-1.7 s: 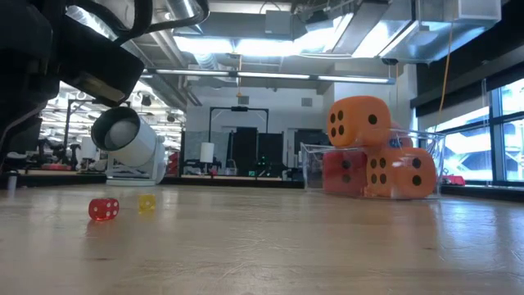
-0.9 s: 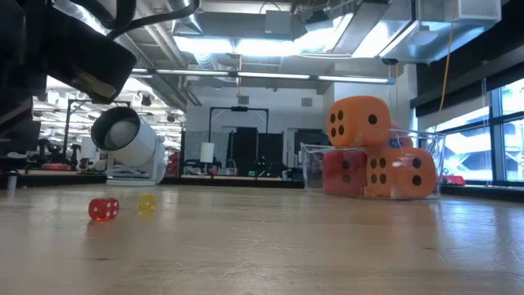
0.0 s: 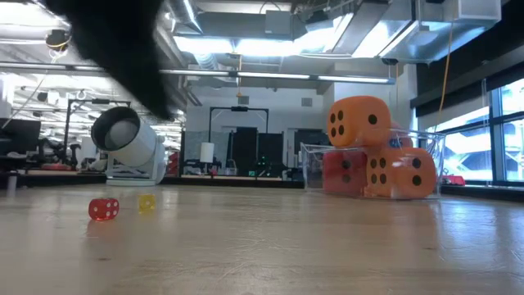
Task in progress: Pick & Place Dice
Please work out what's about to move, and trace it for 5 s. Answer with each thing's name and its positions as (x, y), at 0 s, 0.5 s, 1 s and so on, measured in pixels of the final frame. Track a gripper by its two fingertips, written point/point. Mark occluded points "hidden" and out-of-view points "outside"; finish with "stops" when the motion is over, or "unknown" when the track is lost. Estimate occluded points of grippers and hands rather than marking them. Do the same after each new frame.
robot's left gripper: (152, 136)/(152, 136) (251, 38)/(252, 38) (265, 55)/(266, 56) (316, 70)/(317, 70) (324, 80)/(324, 80) (325, 128)/(325, 128) (319, 132)/(322, 132) (308, 142)/(313, 144) (301, 146)/(307, 148) (303, 146)/(308, 149) (302, 137)/(305, 143)

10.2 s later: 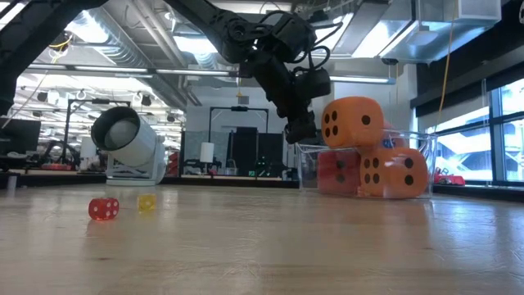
robot's left gripper: (308, 131)/(310, 136) (311, 131)/(313, 137) (308, 131)/(311, 140) (309, 132)/(312, 141) (314, 114)/(317, 120) (310, 118)/(312, 122) (311, 118)/(312, 120) (309, 118)/(311, 120) (312, 115)/(314, 115) (315, 110)/(318, 108) (316, 131)/(320, 131)

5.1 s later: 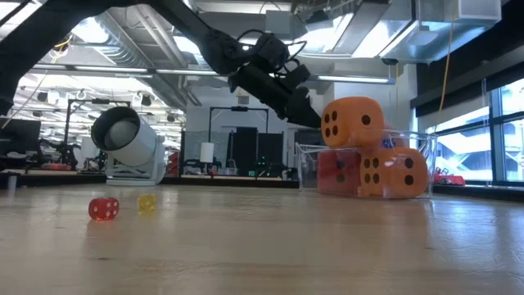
large red die: (340, 172) (340, 172) (338, 172) (331, 171) stops
small blue die: (388, 143) (388, 143) (384, 149) (365, 180) (357, 192) stops
robot's left gripper: (316, 129)/(320, 129) (334, 138)/(339, 137) (331, 153)/(335, 153) (333, 152)/(337, 151) (330, 101)/(334, 99) (287, 53)/(290, 46) (253, 58)/(254, 49) (210, 105)/(212, 97) (201, 58)/(202, 47) (172, 28)/(171, 12) (158, 53)/(153, 34)
robot's right gripper: outside outside outside outside outside outside outside (362, 57)/(371, 56) (359, 38)/(365, 44) (352, 18)/(355, 31) (345, 17)/(348, 32)

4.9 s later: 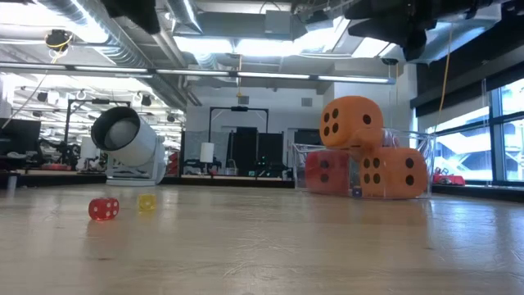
robot's left gripper: (157, 39)/(152, 17) (155, 133)/(154, 132) (152, 173)/(153, 178) (146, 180)/(148, 181) (146, 181)/(154, 179) (147, 182)/(156, 180) (142, 202)/(149, 203) (148, 203)/(155, 204) (145, 213)/(152, 215) (141, 218)/(147, 221) (139, 219)/(140, 219)
robot's right gripper: (346, 14)/(349, 29) (344, 22)/(347, 36) (344, 25)/(347, 38) (345, 33)/(348, 45) (345, 31)/(348, 43) stops

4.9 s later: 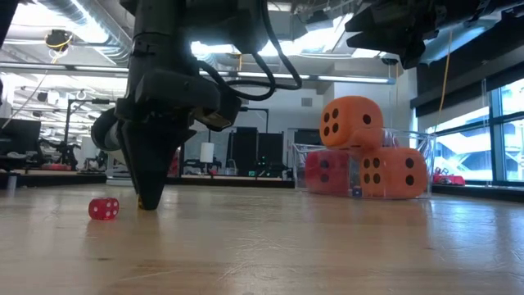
small yellow die: (146, 202) (177, 185) (271, 142) (349, 83) (352, 64) (327, 90) (309, 116) (303, 128) (304, 132) (305, 134) (300, 138)
robot's left gripper: (139, 219)/(141, 220) (161, 212)/(162, 212) (258, 165)/(260, 162) (363, 87)/(365, 83) (357, 61)/(358, 58) (323, 93)/(324, 91) (310, 117)/(313, 115) (301, 129)/(306, 127) (301, 134)/(308, 132) (302, 135)/(308, 134) (297, 141)/(301, 143)
robot's right gripper: (345, 28)/(347, 42) (346, 28)/(347, 42) outside outside outside outside outside outside stops

